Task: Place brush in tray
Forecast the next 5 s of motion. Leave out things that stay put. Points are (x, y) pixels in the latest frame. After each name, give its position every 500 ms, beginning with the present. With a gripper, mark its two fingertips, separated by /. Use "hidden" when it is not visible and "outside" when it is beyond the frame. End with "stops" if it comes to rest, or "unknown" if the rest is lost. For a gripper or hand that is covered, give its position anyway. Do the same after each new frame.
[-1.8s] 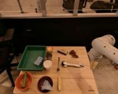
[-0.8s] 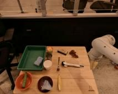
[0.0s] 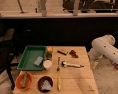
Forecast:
robot's right gripper: (91, 68)/(88, 55) (91, 68)/(88, 55) (86, 71)/(83, 57) (82, 70)/(80, 57) (81, 69)/(79, 56) (81, 70)/(79, 57) (79, 70)/(78, 58) (78, 71)/(76, 59) (76, 70)/(74, 59) (76, 70)/(74, 60) (76, 70)/(74, 61)

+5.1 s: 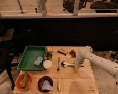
white dish brush with black bristles: (72, 65) (72, 65) (72, 65) (71, 62) (69, 59) (65, 58) (63, 58) (63, 58) (63, 58) (57, 53) (53, 52)
robot's right gripper: (76, 70)/(74, 62) (75, 67)/(74, 65) (75, 65)/(75, 65) (74, 62)/(74, 61) (73, 59)/(73, 58) (67, 57)/(67, 56) (67, 57)/(66, 56) (67, 57)/(66, 56) (67, 57)/(66, 56) (61, 51)/(61, 50) (59, 47)/(58, 46)

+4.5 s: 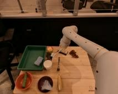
white dish brush with black bristles: (57, 53) (53, 52) (50, 52) (47, 51) (47, 51) (43, 51) (39, 52) (37, 54) (36, 56) stops
robot's right gripper: (61, 51)/(61, 50) (59, 47)/(58, 46) (53, 47)/(53, 46) (51, 47)/(51, 47) (51, 47)/(51, 47) (46, 47)/(46, 47) (43, 49)/(42, 48) (40, 50)/(39, 50) (39, 52)/(38, 51) (37, 52)/(37, 52) (39, 53)/(35, 52)

